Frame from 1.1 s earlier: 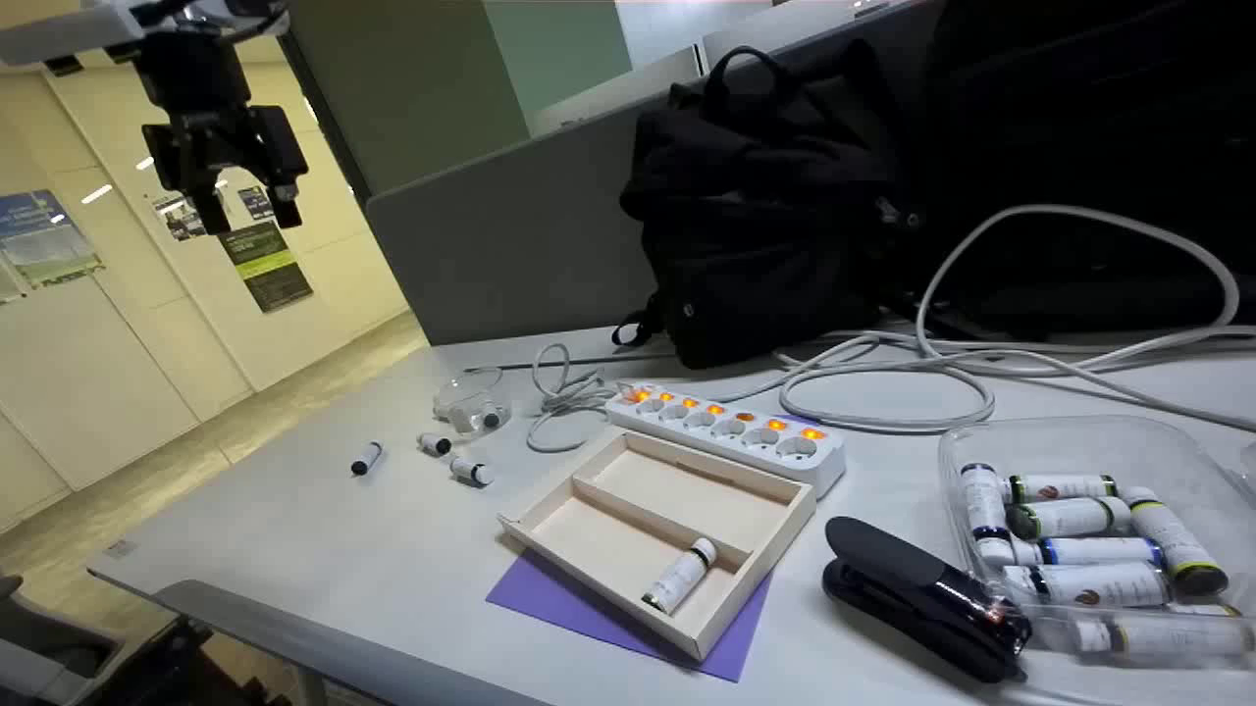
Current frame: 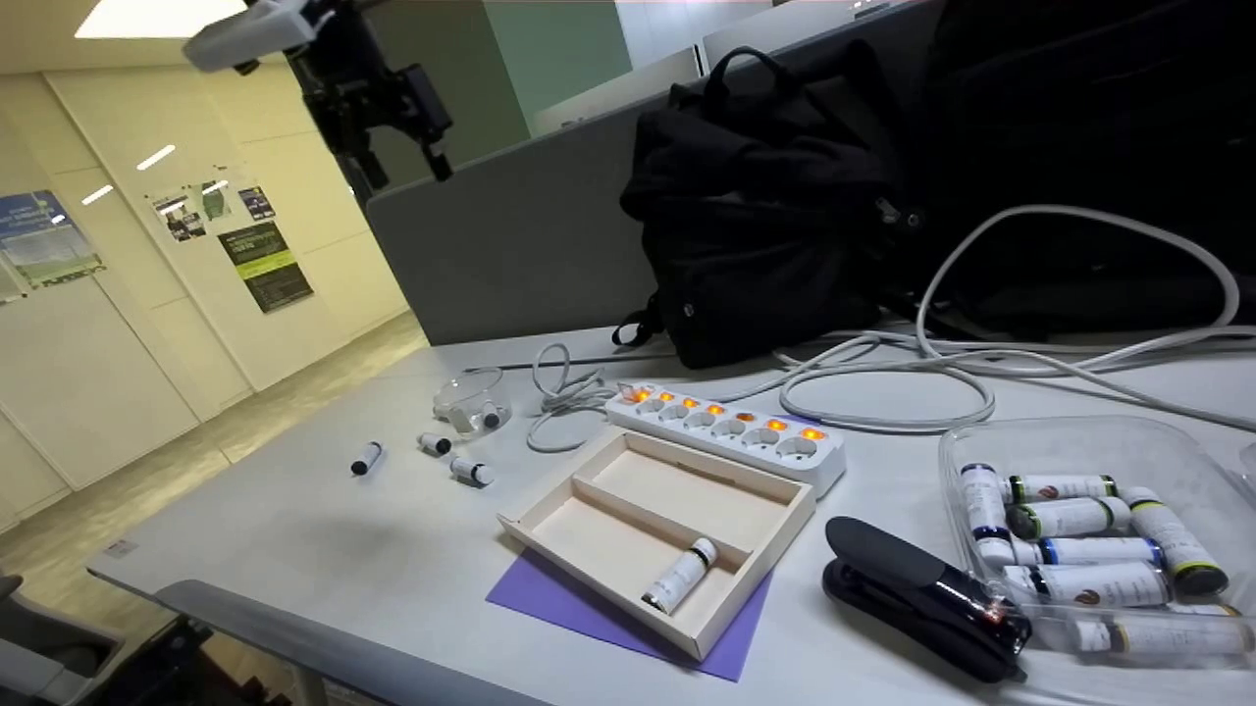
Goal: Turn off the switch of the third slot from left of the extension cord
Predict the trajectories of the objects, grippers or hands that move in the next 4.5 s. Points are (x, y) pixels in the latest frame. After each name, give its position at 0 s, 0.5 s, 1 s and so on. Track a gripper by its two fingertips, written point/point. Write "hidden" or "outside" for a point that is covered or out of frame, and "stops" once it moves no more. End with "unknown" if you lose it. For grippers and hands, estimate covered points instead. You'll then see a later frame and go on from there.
black robot gripper: (379, 186)/(443, 176) (471, 216)/(522, 209) (562, 247)/(600, 241) (641, 282)/(667, 279) (670, 341)/(685, 339) (690, 385)/(698, 383) (689, 397)/(696, 395) (687, 402)/(695, 400) (679, 383)/(687, 381) (664, 344)/(672, 342)

